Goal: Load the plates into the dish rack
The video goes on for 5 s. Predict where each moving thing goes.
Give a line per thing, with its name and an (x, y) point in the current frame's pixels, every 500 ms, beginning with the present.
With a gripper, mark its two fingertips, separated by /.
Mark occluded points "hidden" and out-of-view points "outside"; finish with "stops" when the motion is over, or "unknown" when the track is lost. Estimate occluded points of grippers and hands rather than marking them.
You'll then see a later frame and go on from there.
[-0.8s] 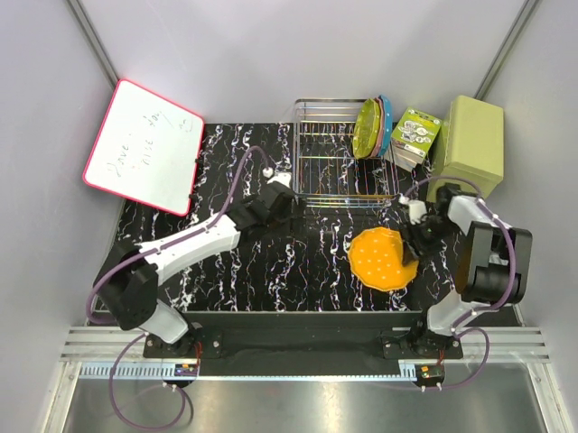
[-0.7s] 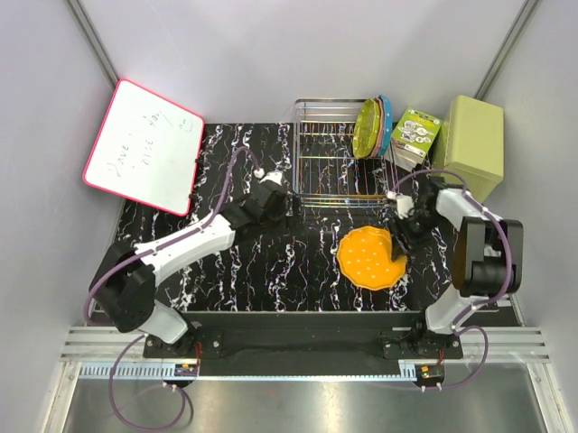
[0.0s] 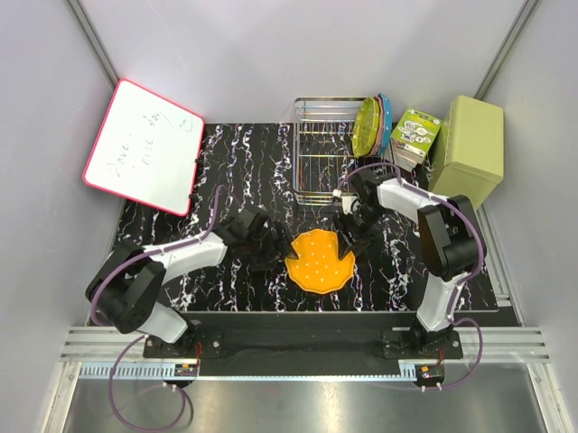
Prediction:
orange polka-dot plate: (320, 262) (319, 262) (323, 261) (323, 260) (323, 257) (329, 181) (338, 92) hidden hidden hidden hidden
robot's left gripper: (275, 267)/(297, 256) (290, 267)/(300, 262) (294, 267)/(294, 267) (295, 267)/(295, 267) (288, 268)/(304, 262) (209, 174)/(242, 177) (190, 179)/(223, 180) (180, 181)/(214, 177) (181, 184)/(214, 182) stops
robot's right gripper: (340, 258)/(353, 256) (335, 275)/(349, 280) (341, 260)/(355, 267) (336, 260)/(346, 267) (340, 260)/(344, 262) (350, 181)/(354, 181) (359, 97)/(365, 97) (371, 96)/(377, 95) (362, 111)/(368, 110) (362, 113)/(367, 112) (358, 121)/(363, 120)

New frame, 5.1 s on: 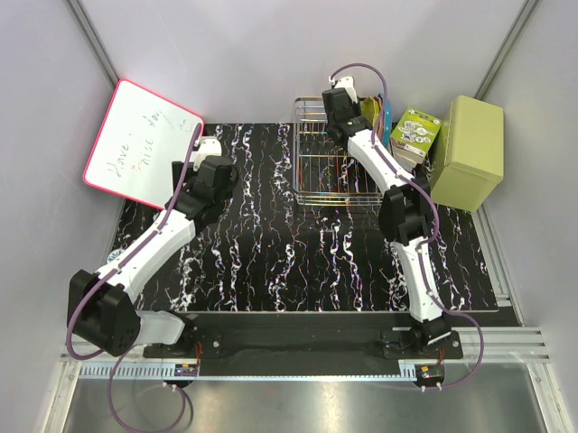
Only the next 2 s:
robot's left gripper: (181, 186)/(214, 183) (181, 185)/(214, 184) (174, 177)/(207, 179) (193, 179)/(226, 188) (194, 174)/(227, 182)
robot's right gripper: (357, 123)/(362, 122) (351, 125)/(375, 120) (356, 126)/(389, 119) (390, 172)/(425, 164) (407, 196)/(441, 186)

